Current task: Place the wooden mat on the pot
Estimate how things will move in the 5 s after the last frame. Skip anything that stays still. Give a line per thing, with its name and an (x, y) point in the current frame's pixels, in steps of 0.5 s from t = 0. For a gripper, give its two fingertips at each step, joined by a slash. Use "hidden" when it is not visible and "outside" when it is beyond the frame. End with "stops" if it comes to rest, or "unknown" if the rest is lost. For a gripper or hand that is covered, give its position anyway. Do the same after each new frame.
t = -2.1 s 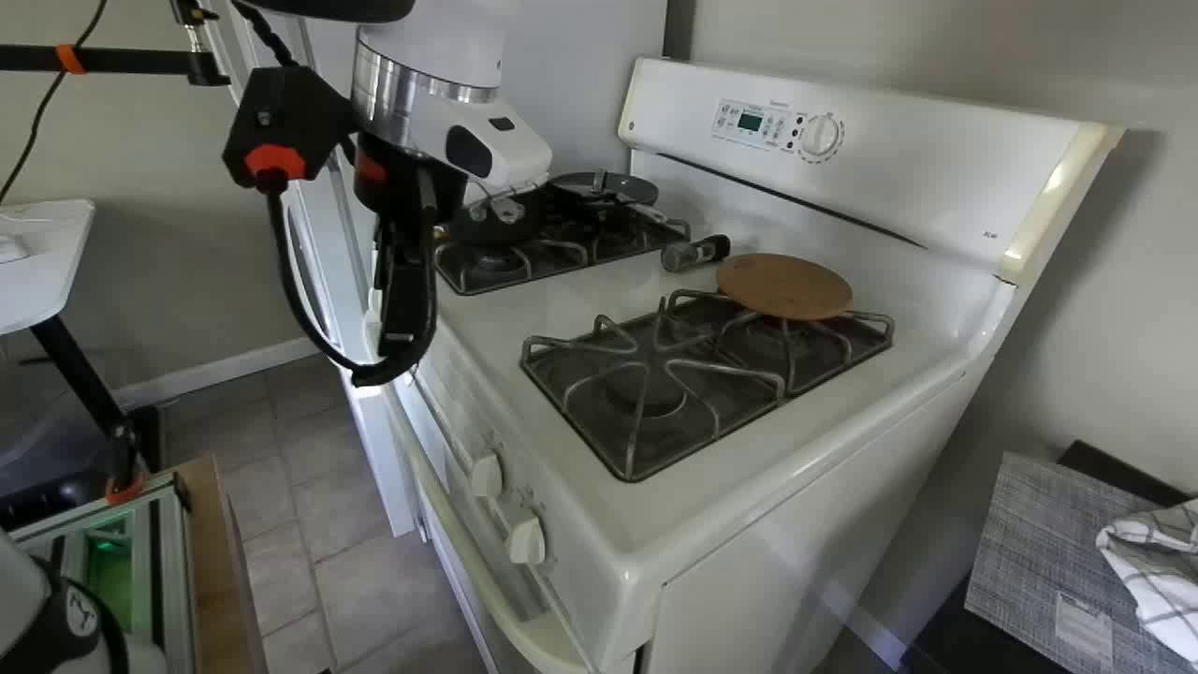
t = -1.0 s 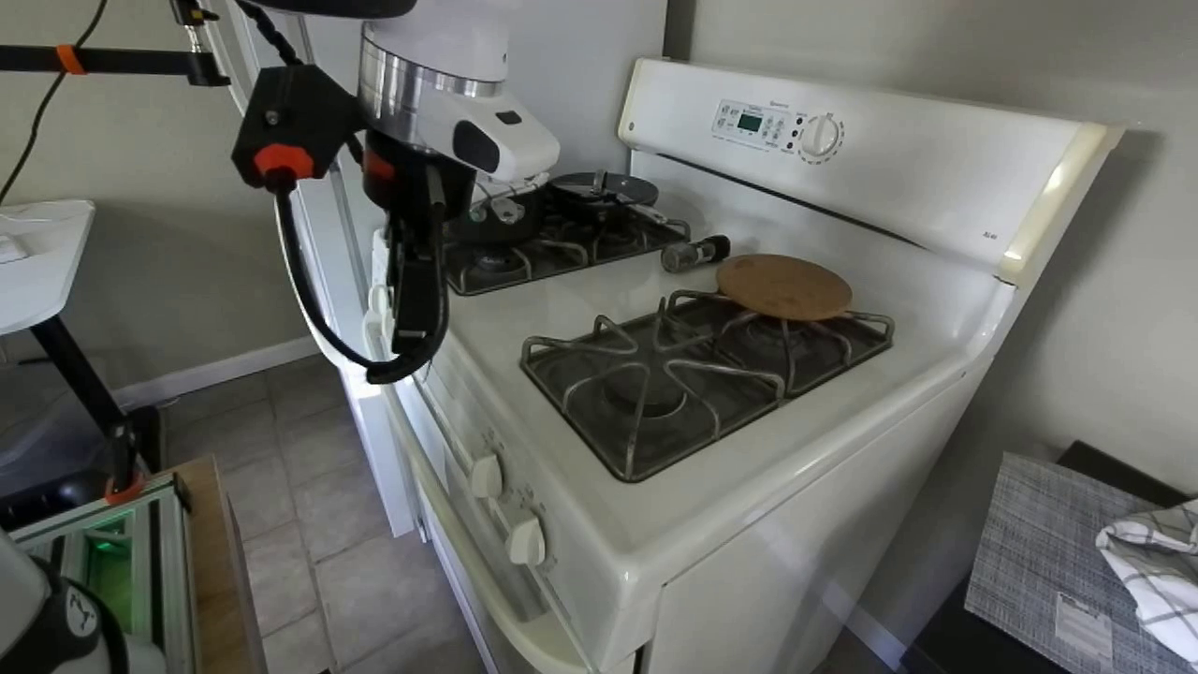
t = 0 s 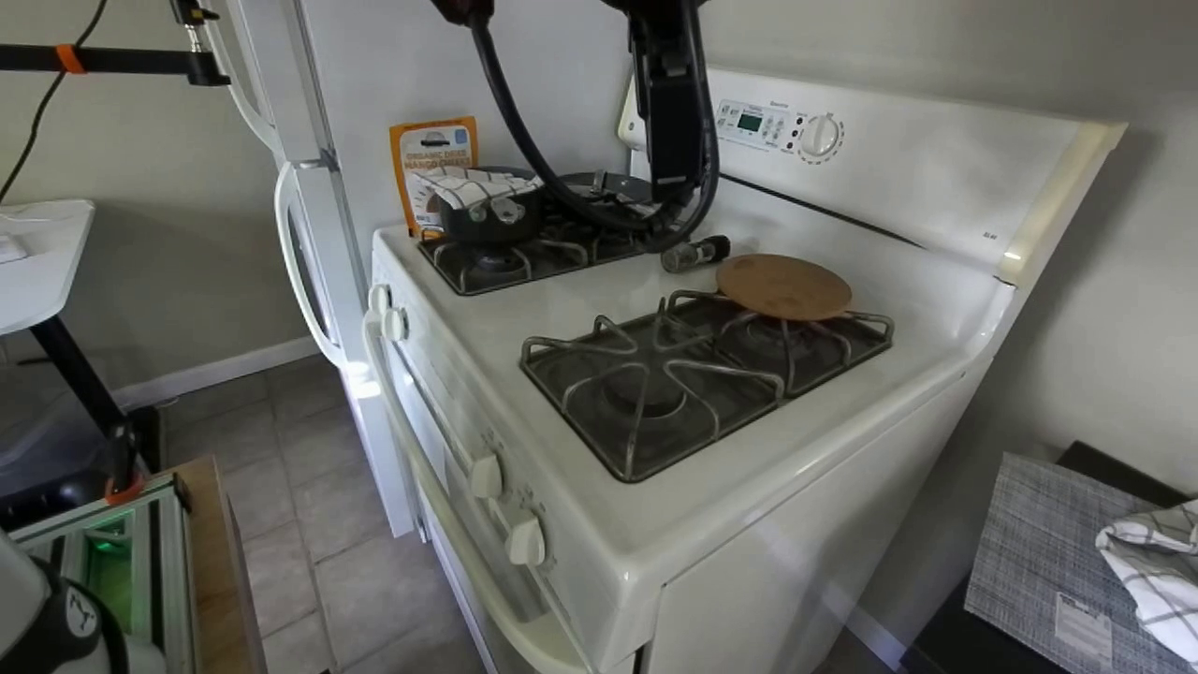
gripper: (668, 198)/(652, 117) (697, 197)/(682, 119) (803, 248)/(766, 185) (856, 270)/(816, 213) (828, 278)/(791, 217) (839, 320)/(792, 257) (870, 319)/(820, 258) (863, 302)/(812, 245) (844, 328)/(797, 274) (843, 327)/(799, 273) (835, 323)/(794, 270)

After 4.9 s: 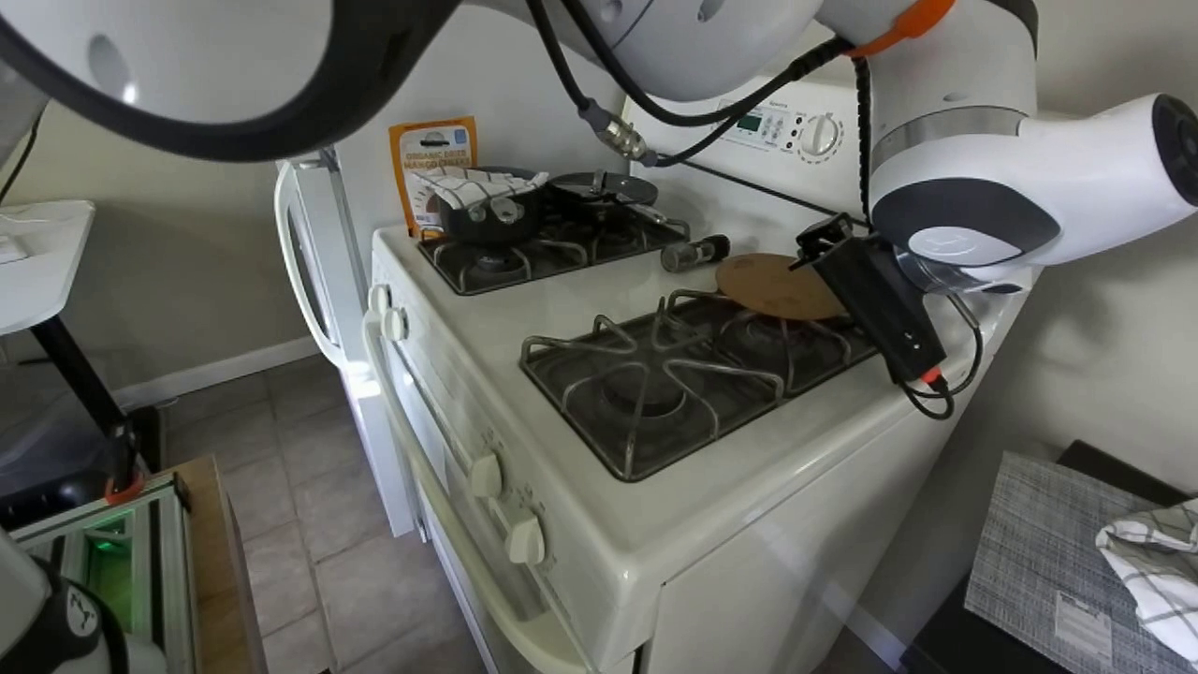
round wooden mat: (784, 286) (777, 283) (766, 276) (765, 258) (757, 220) (674, 160) (598, 107) (567, 98) (524, 94) (506, 109) (506, 120)
gripper: (835, 324)/(793, 270) (824, 319)/(790, 272) (807, 307)/(797, 292) (807, 260)/(804, 255) (825, 227)/(823, 222) (746, 178)/(744, 172) (649, 97)/(647, 92) (619, 86)/(617, 81) (580, 87)/(578, 81) (562, 106)/(560, 100) (572, 119)/(571, 114)

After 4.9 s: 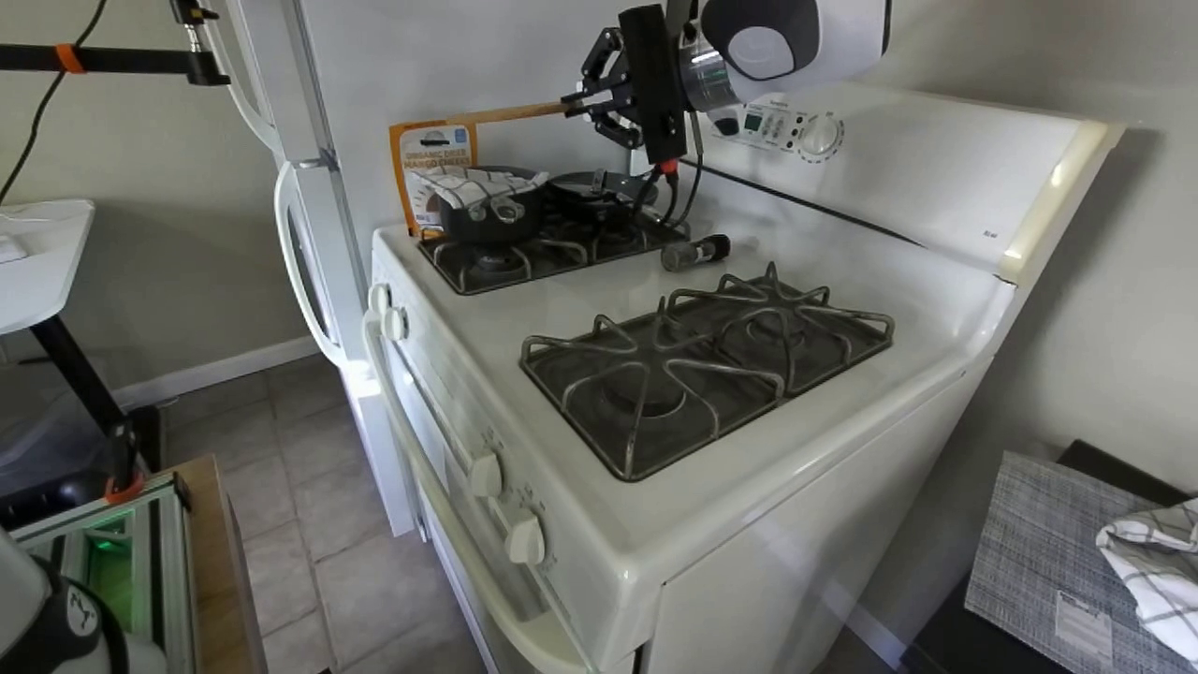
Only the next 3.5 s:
round wooden mat: (507, 114) (502, 138) (497, 162) (493, 160) (490, 155) (487, 151) (488, 162) (488, 173)
gripper: (567, 112)/(566, 107) (559, 139)/(557, 134) (547, 157)/(545, 153) (541, 141)/(539, 136) (532, 133)/(530, 128) (539, 146)/(531, 124) (578, 173)/(558, 117) (657, 128)/(626, 67)

